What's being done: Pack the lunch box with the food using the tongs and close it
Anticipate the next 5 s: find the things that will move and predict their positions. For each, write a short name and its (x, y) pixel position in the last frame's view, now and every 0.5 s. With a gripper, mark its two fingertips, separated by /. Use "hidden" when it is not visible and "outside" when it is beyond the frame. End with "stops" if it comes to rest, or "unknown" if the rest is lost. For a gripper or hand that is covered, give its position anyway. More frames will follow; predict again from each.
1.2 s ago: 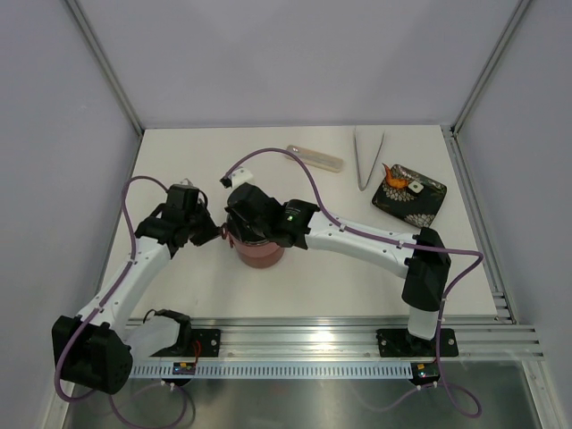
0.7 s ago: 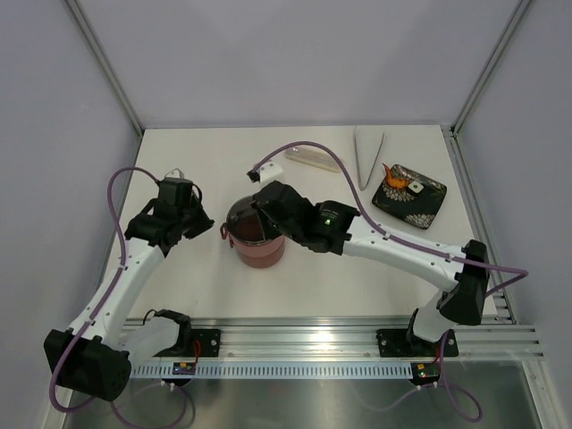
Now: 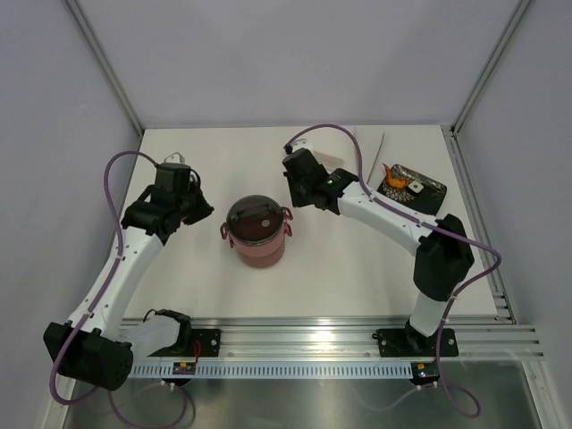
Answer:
robot's left gripper: (211, 208)/(211, 208) (213, 214)/(213, 214) (214, 215)/(214, 215) (213, 216)/(213, 216) (208, 218)/(208, 218) (207, 217)/(207, 217) (207, 217)/(207, 217) (205, 217)/(205, 217) (210, 221)/(210, 221) (220, 226)/(220, 226) (222, 229)/(222, 229)
robot's right gripper: (298, 196)/(298, 196) (279, 199)/(279, 199) (280, 207)/(280, 207) (291, 204)/(291, 204) (305, 225)/(305, 225) (292, 233)/(292, 233) (290, 228)/(290, 228) (302, 226)/(302, 226) (295, 216)/(295, 216) (286, 217)/(286, 217) (286, 218)/(286, 218)

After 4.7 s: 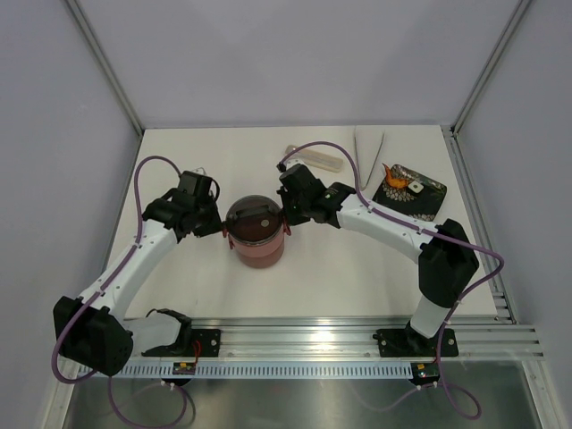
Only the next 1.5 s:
robot's left gripper: (221, 228)/(221, 228) (222, 232)/(222, 232) (214, 224)/(214, 224) (189, 222)/(192, 221)
robot's right gripper: (286, 218)/(286, 218) (287, 218)/(287, 218) (296, 212)/(307, 210) (334, 197)/(366, 197)

